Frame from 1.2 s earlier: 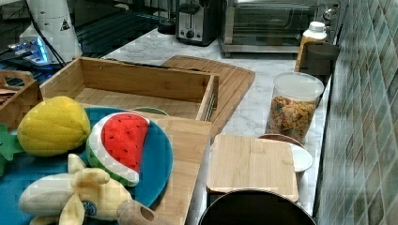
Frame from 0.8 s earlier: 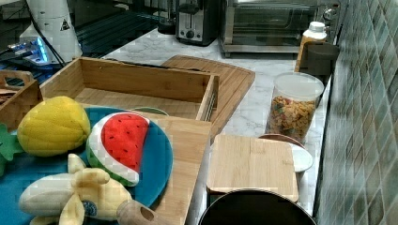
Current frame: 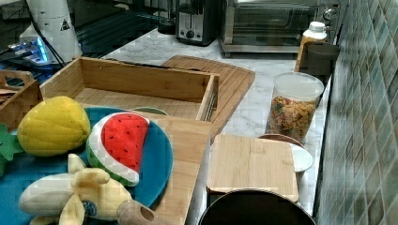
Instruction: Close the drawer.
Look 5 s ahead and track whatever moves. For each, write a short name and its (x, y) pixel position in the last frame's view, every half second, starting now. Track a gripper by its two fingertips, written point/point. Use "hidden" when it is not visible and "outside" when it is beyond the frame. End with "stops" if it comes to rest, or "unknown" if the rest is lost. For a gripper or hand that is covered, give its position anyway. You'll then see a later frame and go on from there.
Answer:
wooden drawer: (129, 94) (129, 94) (129, 94) (129, 94) (129, 94) (128, 97) (126, 100) (124, 103) hidden hidden hidden
black robot gripper: outside outside (183, 44)/(185, 42) (182, 51)/(184, 49) (180, 63)/(182, 60) (173, 67)/(175, 65) (166, 72)/(168, 69) (159, 76)/(161, 73) (153, 87)/(155, 83) (146, 98)/(148, 95) (139, 110)/(141, 107)

